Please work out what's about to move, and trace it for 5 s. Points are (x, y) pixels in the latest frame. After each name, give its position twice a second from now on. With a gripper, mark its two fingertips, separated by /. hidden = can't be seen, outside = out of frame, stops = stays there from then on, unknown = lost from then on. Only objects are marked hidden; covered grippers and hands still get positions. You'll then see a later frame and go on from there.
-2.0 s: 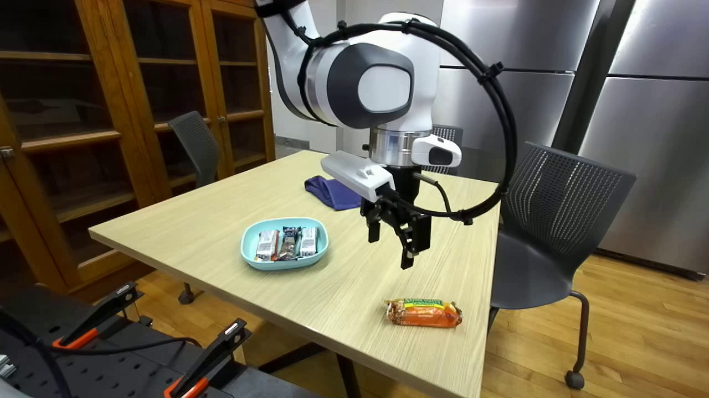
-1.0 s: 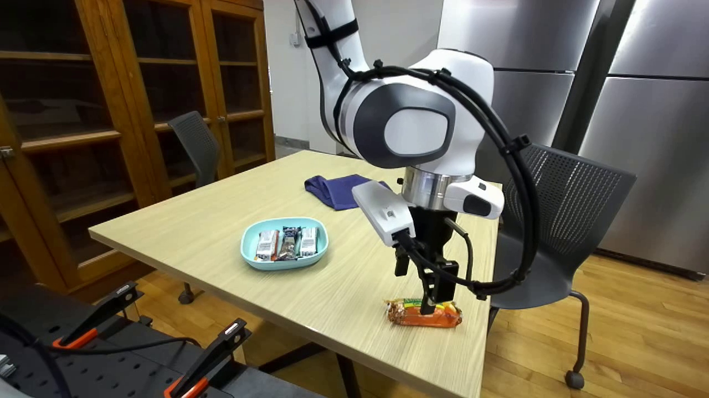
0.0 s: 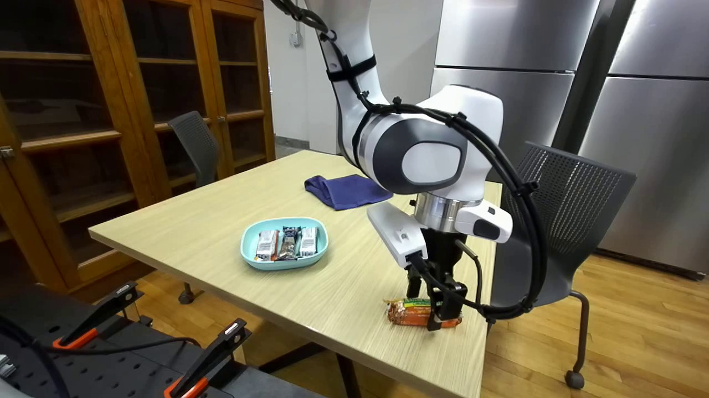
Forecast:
orange and green granola bar: (423, 313) (420, 308) (407, 283) (368, 239) (322, 221) (284, 211) (270, 207) (277, 213) (283, 220) stops
gripper: (433, 331)/(410, 300) (426, 324)/(414, 308) (414, 295)/(403, 282) (374, 249)/(363, 239) (328, 229)/(317, 220) (289, 218)/(278, 210) (273, 214)/(263, 205) (281, 220)/(273, 211) (288, 228)/(281, 219) (292, 226)/(282, 211) (304, 211)/(287, 193)

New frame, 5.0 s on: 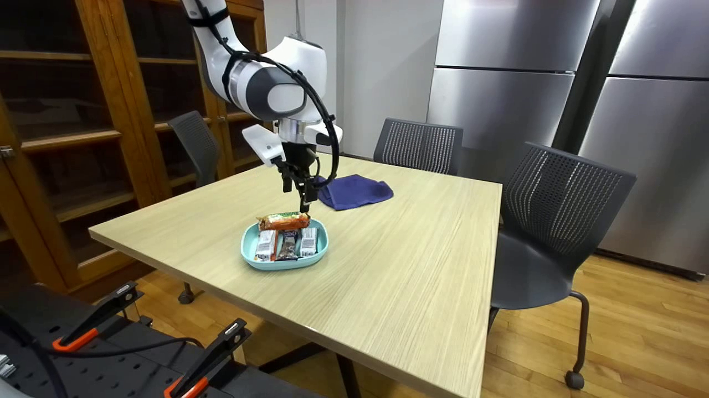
gripper: (304, 211)/(287, 193) (321, 203)/(297, 189) (332, 192)/(307, 179) (332, 192)/(307, 180) (332, 192)/(307, 180) (335, 201)/(308, 191) (347, 199)/(318, 195) (350, 196)/(322, 197) (354, 194)/(327, 196) stops

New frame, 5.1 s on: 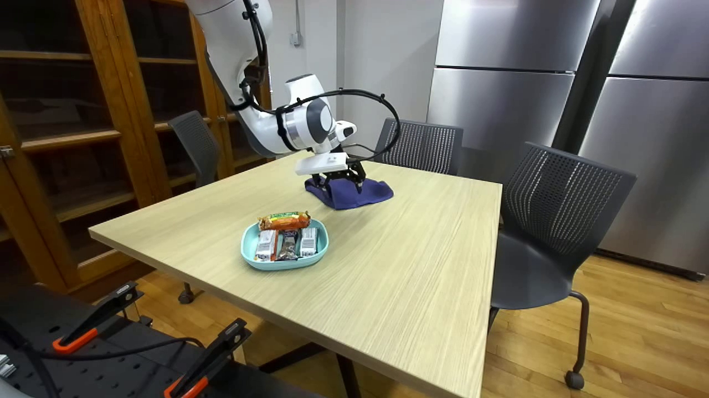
gripper: (359, 193)/(332, 197) (355, 196)/(337, 199) (347, 200)/(345, 200) (345, 198)/(345, 198) (344, 181)/(344, 181) (345, 176)/(344, 176) (344, 181)/(343, 181) (340, 182)/(340, 182) (334, 178)/(334, 178) (331, 167)/(331, 167) (326, 165)/(326, 165)

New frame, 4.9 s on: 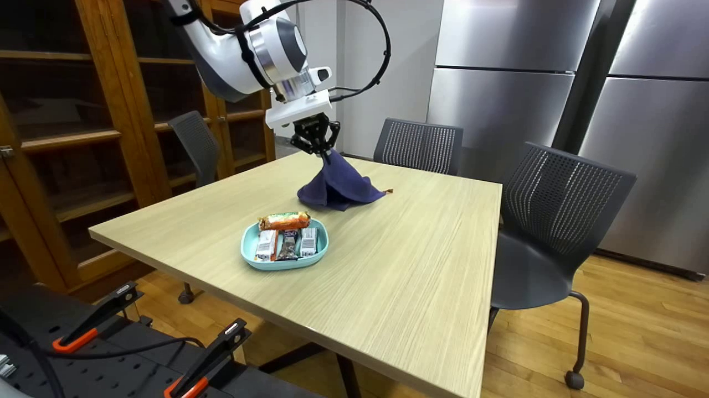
dark blue cloth: (339, 186) (334, 188) (327, 183) (318, 181) (314, 182) (310, 185) (308, 190) (306, 198) (305, 205) (305, 213) (305, 221)
gripper: (329, 163)/(328, 164) (318, 168)/(317, 169) (306, 156)/(305, 157) (295, 149)/(294, 149) (295, 148)/(294, 148) (286, 147)/(285, 147) (286, 152)/(285, 153) (279, 168)/(279, 168) (285, 178)/(284, 179) (287, 190)/(285, 190) (286, 206)/(285, 206)

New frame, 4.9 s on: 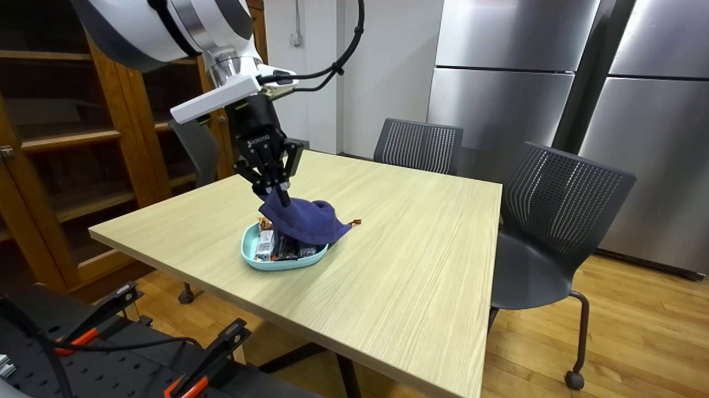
dark blue cloth: (305, 220) (307, 227) (307, 233) (306, 240) (298, 249) stops
gripper: (285, 204)/(284, 204) (293, 216)/(292, 216) (295, 231)/(294, 231) (311, 215)/(292, 222) (317, 190)/(279, 199) (312, 190)/(276, 195) (304, 198)/(270, 202) (293, 204)/(261, 203) (292, 207)/(264, 199) (301, 208)/(279, 197) (294, 214)/(275, 200)

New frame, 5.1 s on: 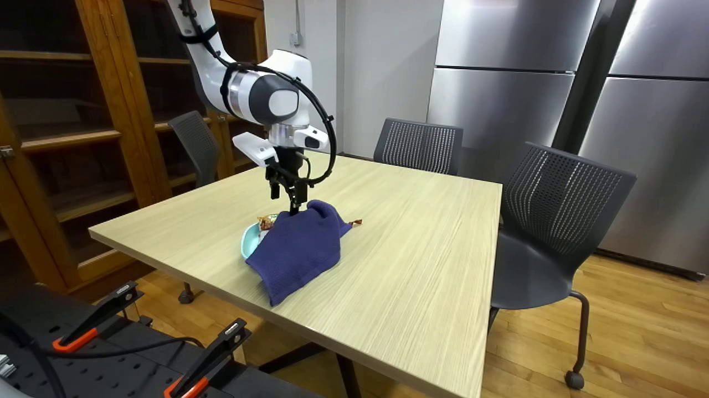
gripper: (294, 214)/(275, 200) (298, 213)/(279, 198) (302, 212)/(283, 198) (300, 214)/(285, 202) (296, 212)/(292, 209) (294, 211)/(294, 211) (297, 211)/(289, 205) (297, 209)/(271, 199) (288, 215)/(254, 209) (291, 220)/(254, 219) (295, 221)/(258, 224)

